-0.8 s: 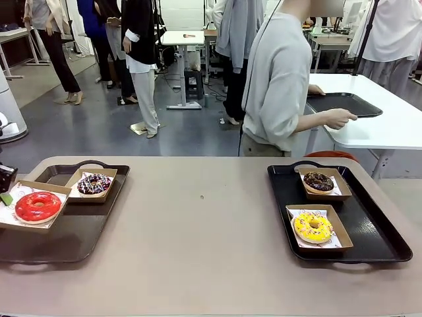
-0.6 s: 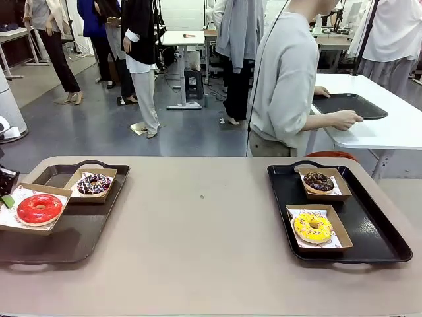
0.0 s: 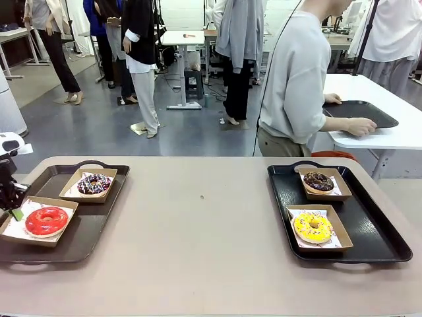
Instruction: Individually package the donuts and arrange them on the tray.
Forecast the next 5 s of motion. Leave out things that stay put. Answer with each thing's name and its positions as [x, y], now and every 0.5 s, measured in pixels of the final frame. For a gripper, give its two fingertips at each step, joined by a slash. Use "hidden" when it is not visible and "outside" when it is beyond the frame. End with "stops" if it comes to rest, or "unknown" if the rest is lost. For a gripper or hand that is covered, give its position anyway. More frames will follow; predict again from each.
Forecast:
robot's left gripper: [21, 217]/[16, 217] [28, 214]/[11, 215] [27, 197]/outside [20, 184]/outside [20, 185]/outside [20, 185]/outside [13, 157]/outside outside outside stops

